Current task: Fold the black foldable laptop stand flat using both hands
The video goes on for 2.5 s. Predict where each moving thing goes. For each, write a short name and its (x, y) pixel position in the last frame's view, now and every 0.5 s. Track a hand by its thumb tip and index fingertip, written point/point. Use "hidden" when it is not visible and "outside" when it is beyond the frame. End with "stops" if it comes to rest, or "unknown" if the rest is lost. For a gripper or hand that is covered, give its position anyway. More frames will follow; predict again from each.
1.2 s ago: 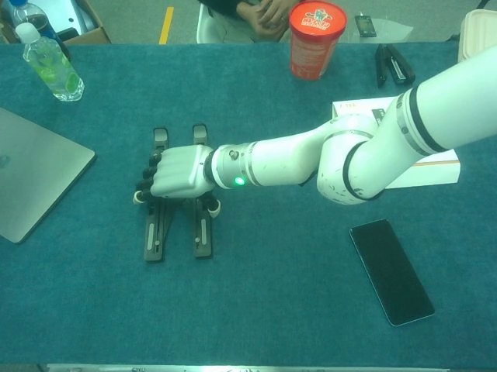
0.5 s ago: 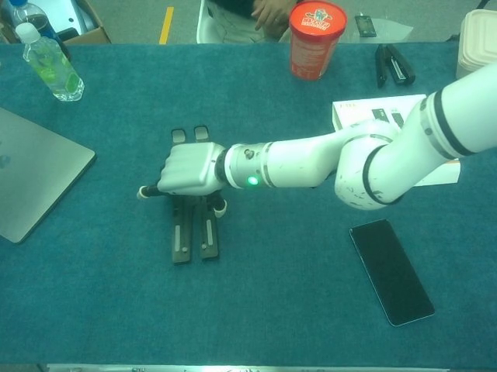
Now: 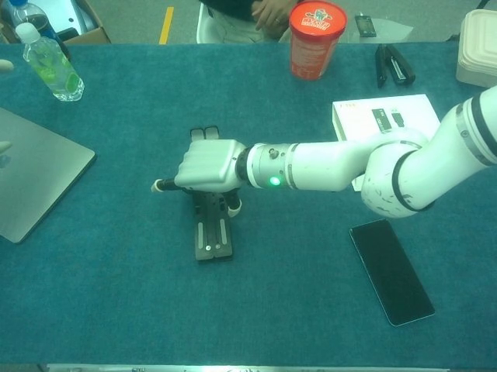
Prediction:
right robot hand: (231, 215)/(154, 190) (235, 215)/(157, 189) (252, 194)/(178, 155) (320, 145)/(269, 70) (428, 130)/(429, 31) outside
human hand on the left: (272, 10)/(285, 27) (272, 11)/(285, 27) (276, 16)/(282, 30) (282, 25)/(278, 35) (285, 27)/(280, 36) (287, 27)/(282, 36)

